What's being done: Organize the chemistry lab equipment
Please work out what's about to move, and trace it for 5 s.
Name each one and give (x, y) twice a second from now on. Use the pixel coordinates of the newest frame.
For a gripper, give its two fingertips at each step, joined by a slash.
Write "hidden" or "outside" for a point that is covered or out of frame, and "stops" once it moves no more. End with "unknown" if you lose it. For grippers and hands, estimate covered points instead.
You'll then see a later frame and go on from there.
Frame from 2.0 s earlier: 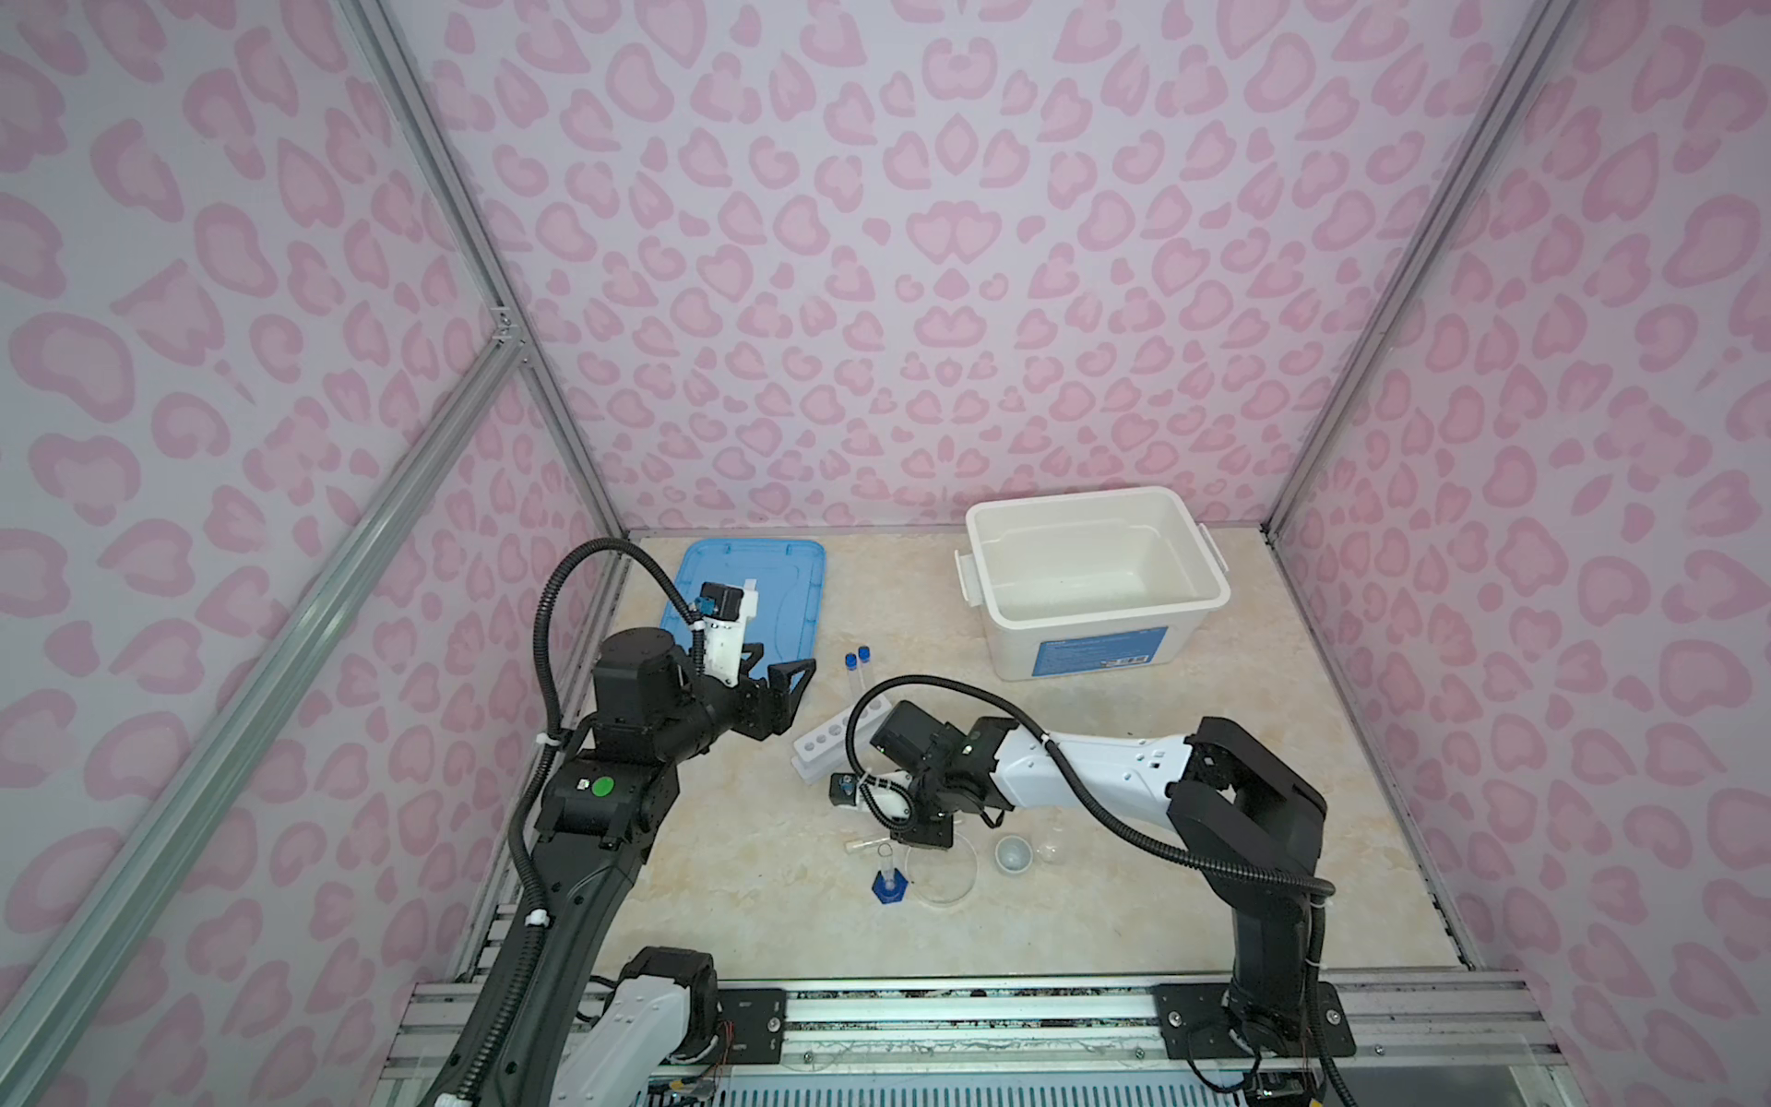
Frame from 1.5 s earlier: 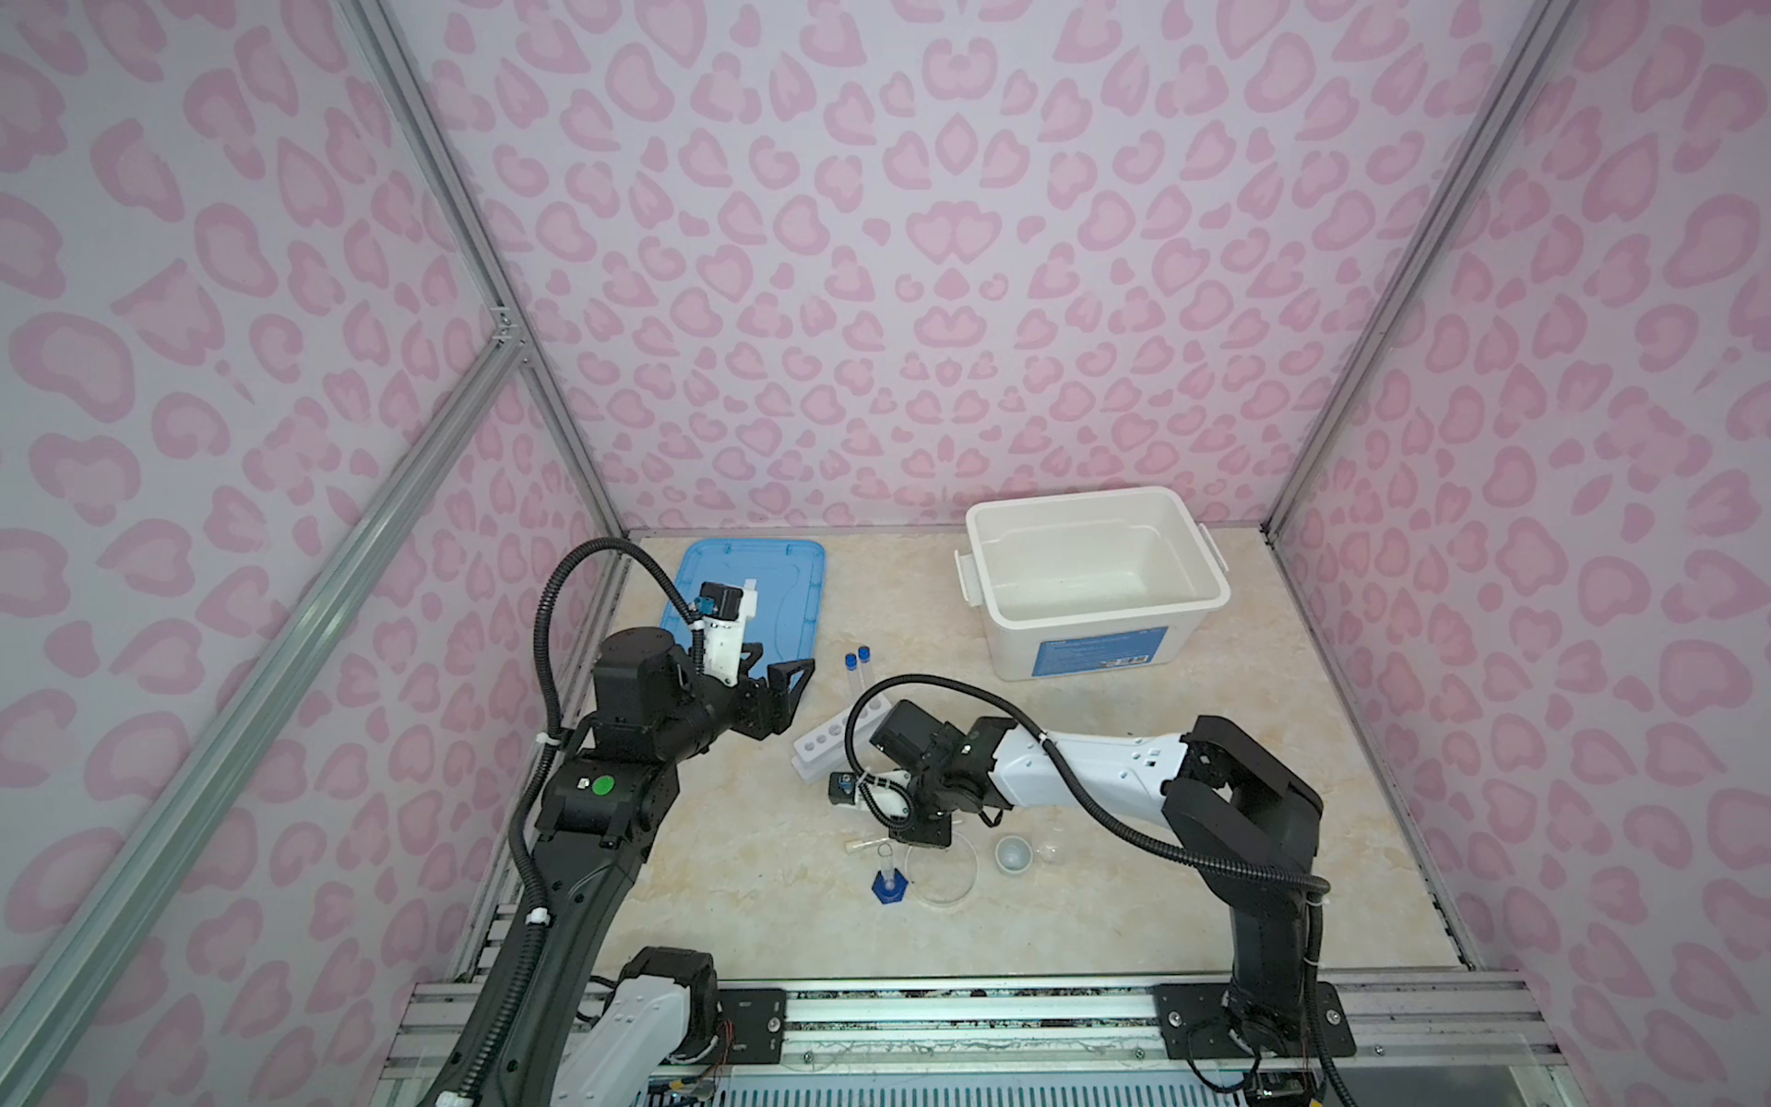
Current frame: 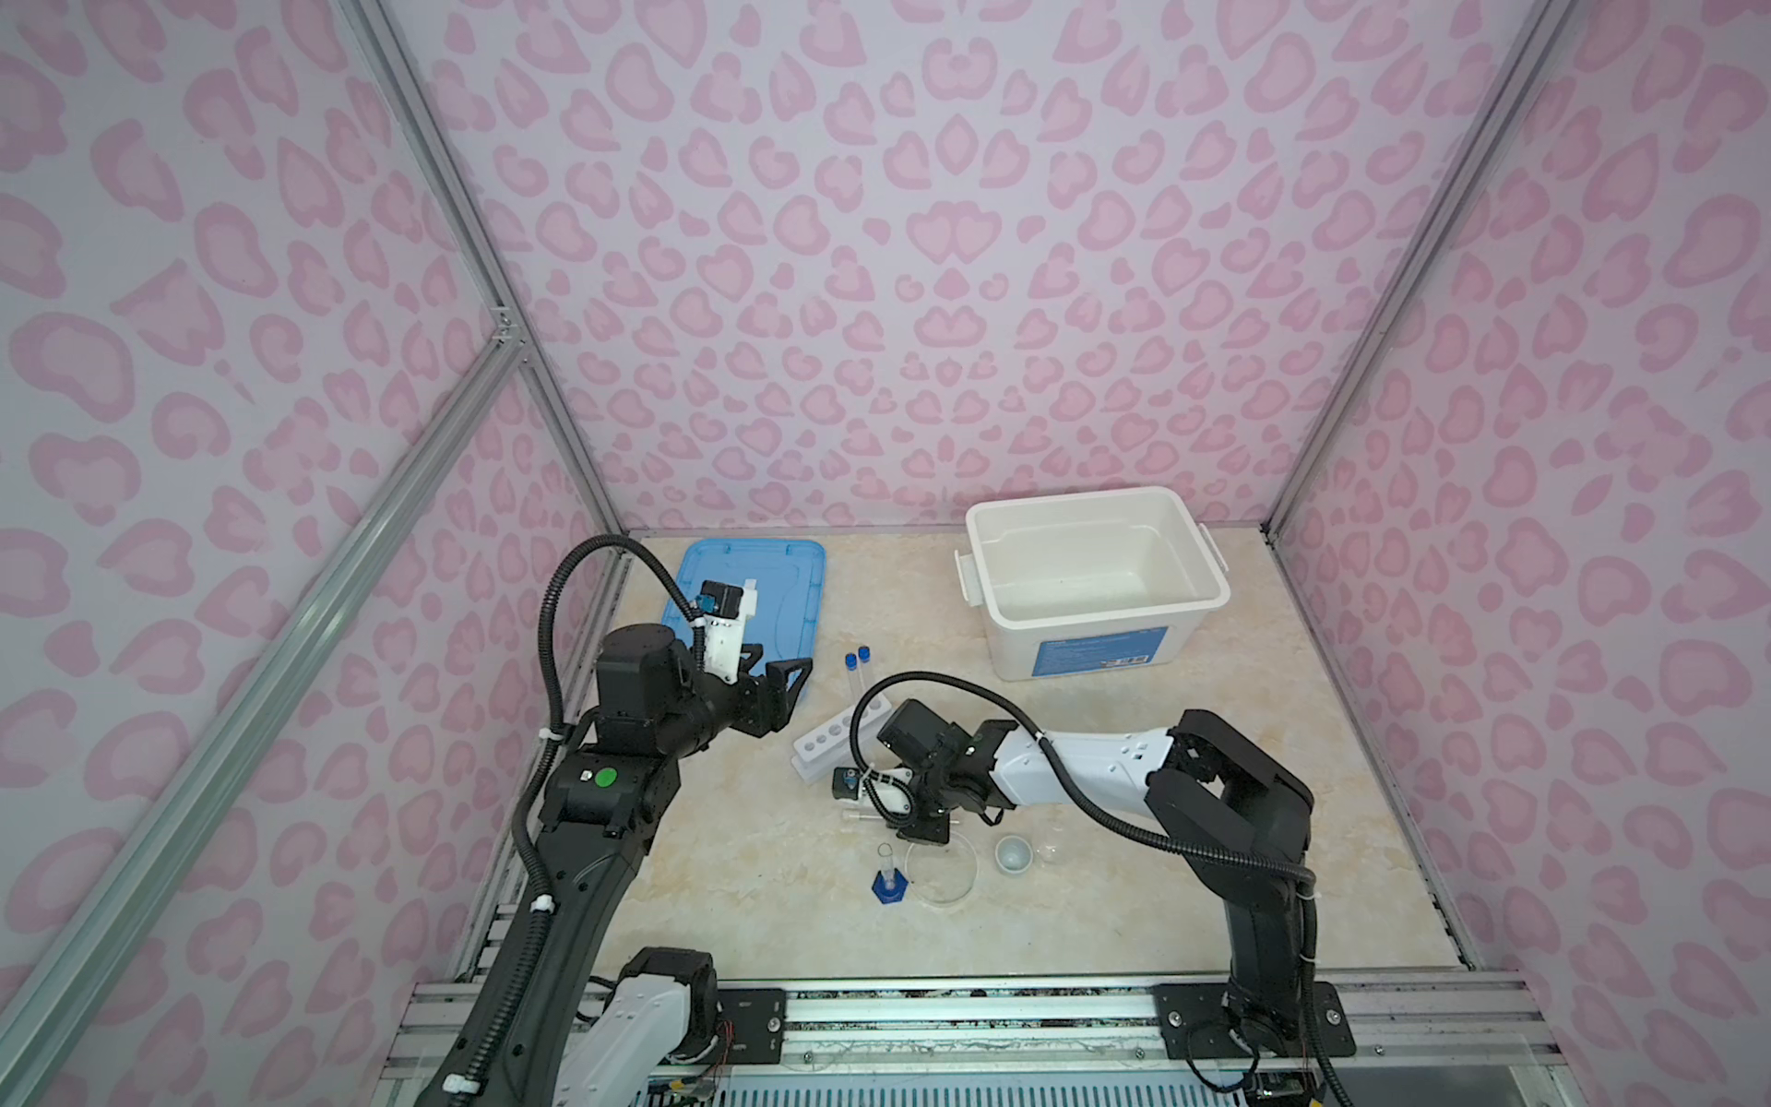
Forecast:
clear test tube: (883, 830) (908, 805) (919, 759) (907, 718) (906, 709) stops
robot's left gripper: (762, 649)/(809, 663) (784, 648)/(825, 662) (808, 649)/(842, 665) (847, 664)/(874, 682) (860, 673)/(885, 688) (866, 674)/(893, 690) (874, 671)/(892, 682) stops
robot's right gripper: (894, 824)/(895, 811) (909, 797)/(911, 786) (917, 749)/(921, 738) (908, 715)/(914, 705) stops

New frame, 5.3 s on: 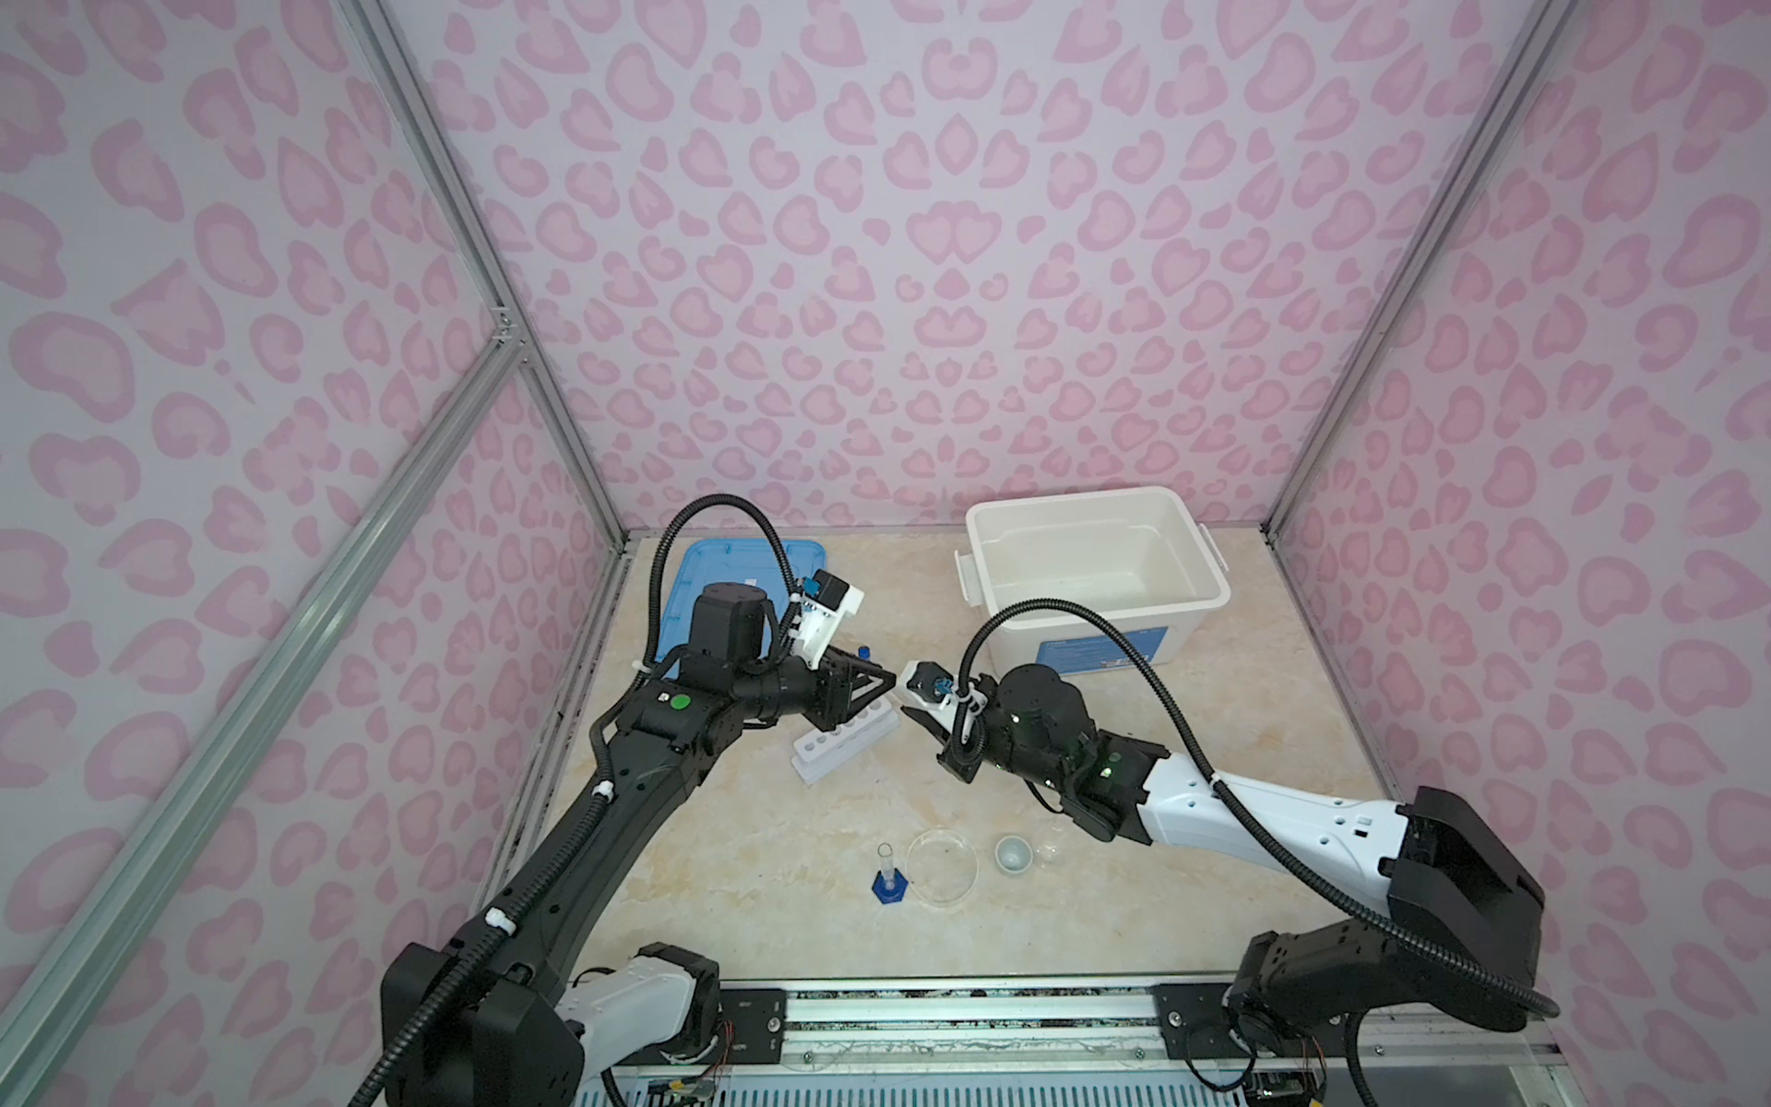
clear test tube: (899, 697) (898, 697) (895, 696) (882, 692) (863, 688) (842, 685) (821, 684) (820, 684) (829, 684) stops
robot's left gripper: (881, 672)/(895, 681) (883, 673)/(893, 680) (882, 671)/(890, 677) (876, 668)/(885, 673) (859, 660)/(869, 665) (827, 658)/(839, 664) (812, 658)/(824, 664) (822, 659)/(834, 666) stops
robot's right gripper: (905, 708)/(910, 698) (903, 707)/(909, 697) (901, 705)/(906, 695) (898, 708)/(908, 691) (906, 710)/(919, 690) (921, 704)/(933, 685) (935, 710)/(948, 692) (949, 712)/(964, 694) stops

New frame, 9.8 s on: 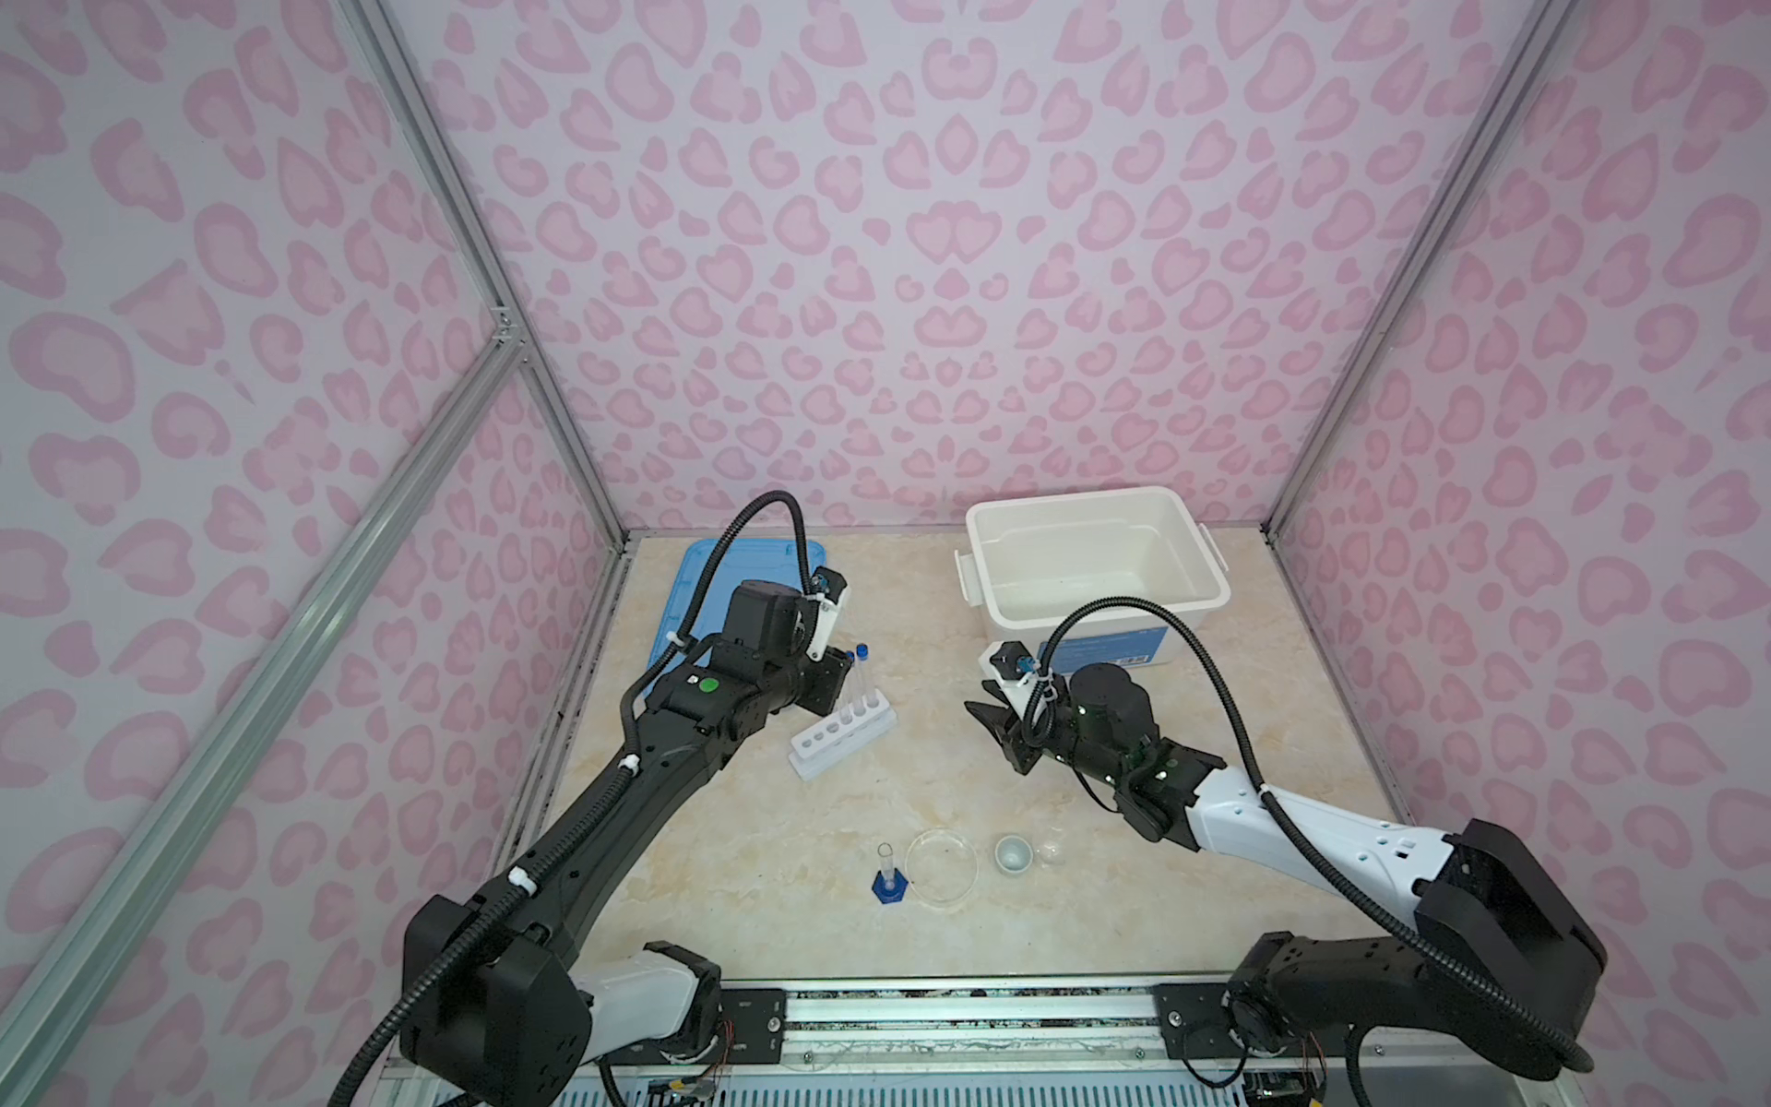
graduated cylinder with blue base: (888, 875) (888, 875) (888, 875) (888, 875) (888, 875) (888, 875) (888, 875) (888, 873) (891, 856) (917, 777) (985, 644)
robot's left gripper: (821, 650)/(850, 663) (816, 634)/(850, 650) (801, 635)/(844, 654) (777, 641)/(847, 671) (766, 643)/(837, 669) (757, 652)/(829, 678) (759, 652)/(831, 681) (762, 652)/(834, 682) (763, 651)/(835, 680) (760, 630)/(834, 660) (769, 623)/(841, 655)
robot's right gripper: (967, 704)/(982, 687) (968, 711)/(984, 693) (979, 731)/(999, 709) (989, 784)/(1013, 756) (964, 847)/(1001, 802) (882, 879)/(909, 840) (873, 875)/(895, 841) (870, 860)/(885, 838) (874, 849)/(881, 838) (912, 752)/(919, 743) (989, 613)/(997, 606)

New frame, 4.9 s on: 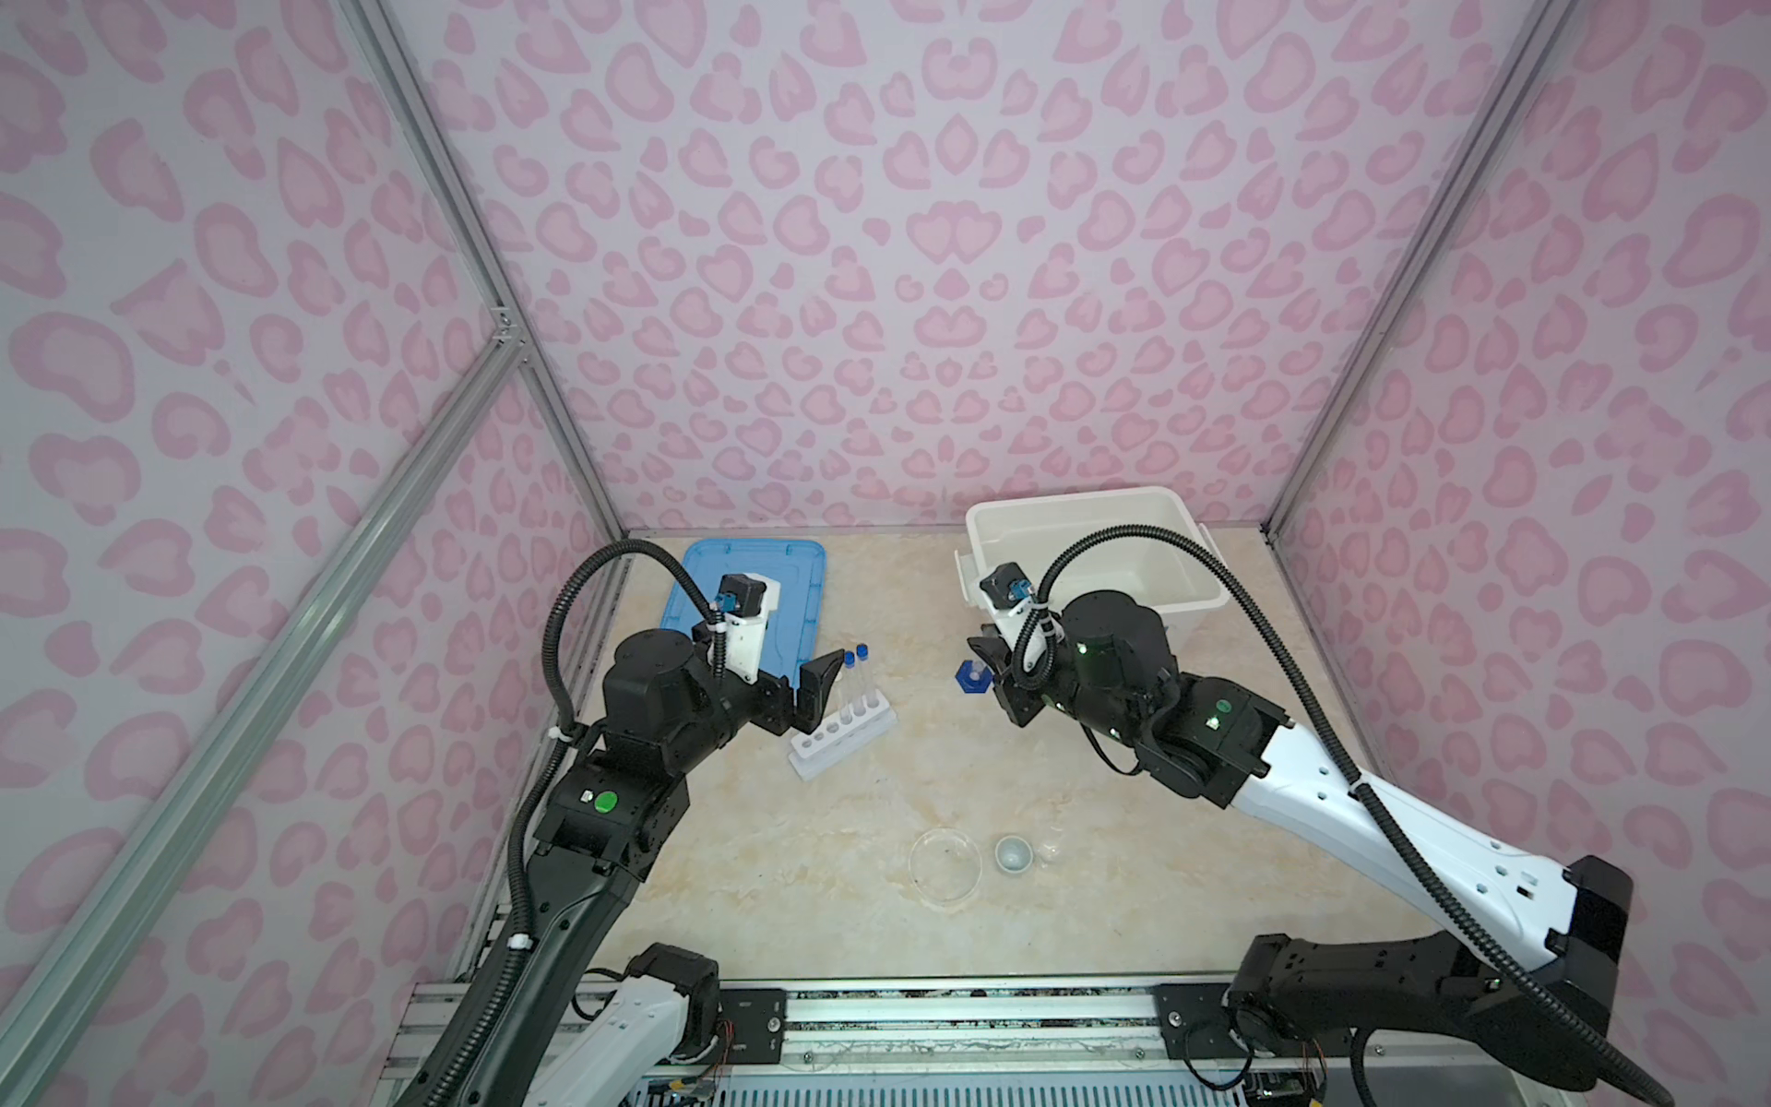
graduated cylinder with blue base: (977, 664) (1012, 581) (1016, 571) (1006, 577) stops
robot's left gripper: (768, 621)/(840, 653) (777, 627)/(847, 660) (771, 624)/(843, 654) (769, 624)/(841, 650) (769, 625)/(842, 651) (768, 626)/(841, 651) (770, 629)/(842, 654) (769, 632)/(841, 657) (774, 630)/(846, 659) (801, 632)/(865, 667) (811, 646)/(874, 683)
robot's right gripper: (974, 638)/(982, 631) (1014, 536)/(1023, 532) (1009, 533)/(1017, 530) (999, 543)/(1006, 540) (991, 548)/(998, 545) (988, 556)/(994, 553) (986, 556)/(993, 553) (985, 529)/(1006, 520) (1020, 503)/(1044, 492) (1038, 613)/(1064, 598) (998, 770)/(1016, 754)

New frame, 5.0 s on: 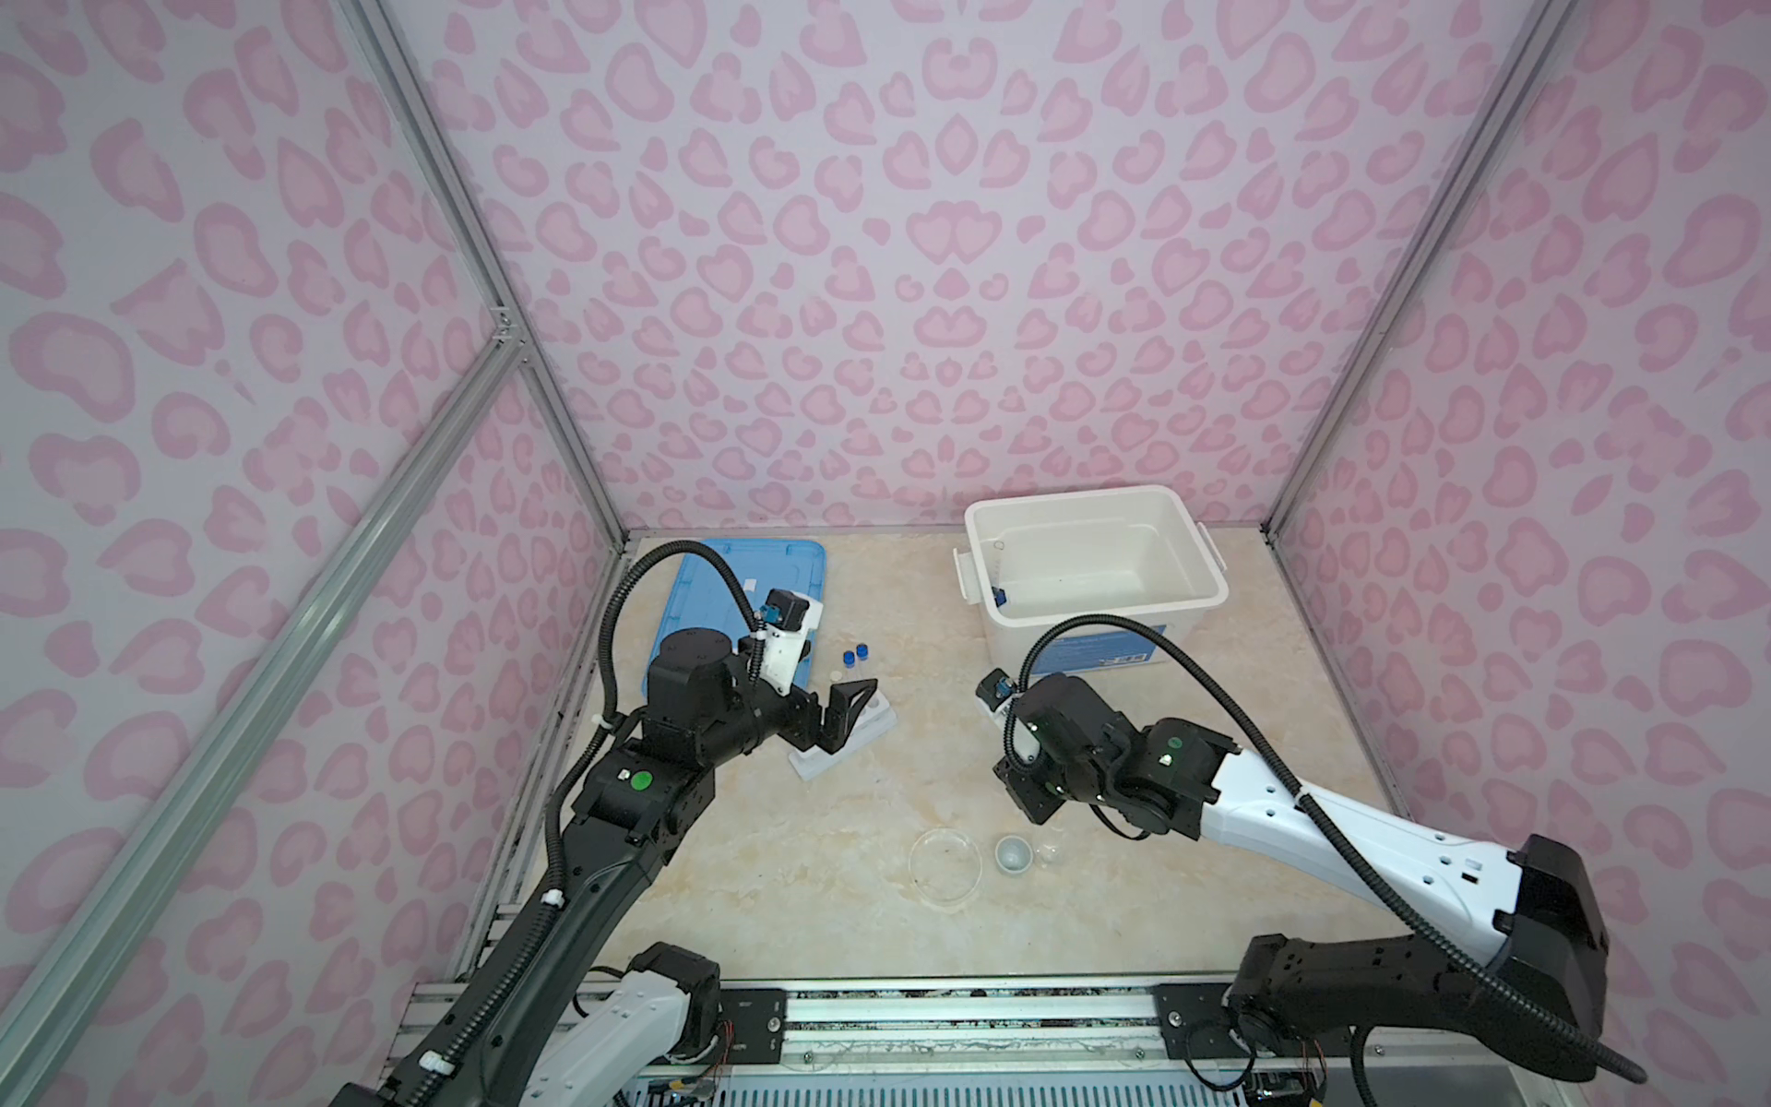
clear petri dish: (944, 872) (944, 872) (944, 872) (944, 872) (944, 872) (937, 870) (939, 853) (954, 798) (983, 717) (1024, 614) (1029, 573)
robot's right gripper: (998, 770)/(1016, 754) (959, 819)/(972, 803) (949, 843)/(959, 828) (950, 840)/(957, 829) (951, 839)/(955, 833) (952, 839)/(954, 836) (952, 827)/(953, 826) (965, 768)/(966, 767) (996, 696)/(997, 695) (1046, 600)/(1047, 599) (1058, 554)/(1059, 553)

